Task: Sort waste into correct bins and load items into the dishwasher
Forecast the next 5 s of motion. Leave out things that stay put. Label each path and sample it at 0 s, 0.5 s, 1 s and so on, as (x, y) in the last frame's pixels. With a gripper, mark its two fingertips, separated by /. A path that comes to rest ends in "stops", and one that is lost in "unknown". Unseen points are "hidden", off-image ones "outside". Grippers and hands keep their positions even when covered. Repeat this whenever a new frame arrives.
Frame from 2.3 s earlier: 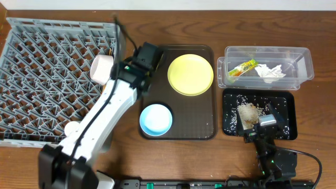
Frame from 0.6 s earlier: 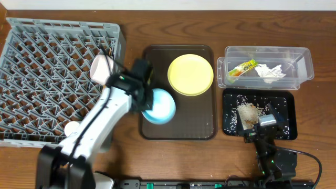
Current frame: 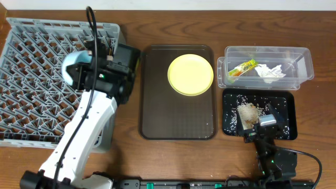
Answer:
light blue bowl: (77, 68) (70, 87) (76, 90) (89, 104) (94, 109) (94, 109) (94, 109) hidden (94, 109) stops
yellow plate: (191, 75) (191, 75) (191, 75) (191, 75) (191, 75) (191, 78) (182, 84) (133, 60) (79, 64) (66, 64) (62, 66)
robot's left gripper: (68, 69)/(69, 69) (63, 85)/(64, 85) (70, 90)/(70, 90) (80, 93)/(98, 98) (137, 70)/(159, 73) (171, 71)/(183, 74) (173, 82)/(173, 82) (105, 43)/(106, 43) (56, 45)/(57, 45) (50, 40)/(50, 40) (44, 40)/(45, 40)

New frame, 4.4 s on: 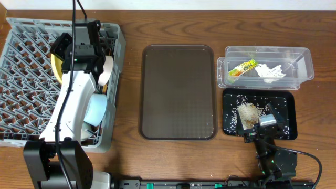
robot's left gripper: (53, 44)/(53, 44) (43, 39)/(44, 39) (49, 49)/(52, 50) (47, 40)/(74, 52) (109, 62)/(140, 70) (122, 74)/(151, 81) (90, 65)/(126, 72) (99, 97)/(129, 103) (105, 107)/(133, 112) stops

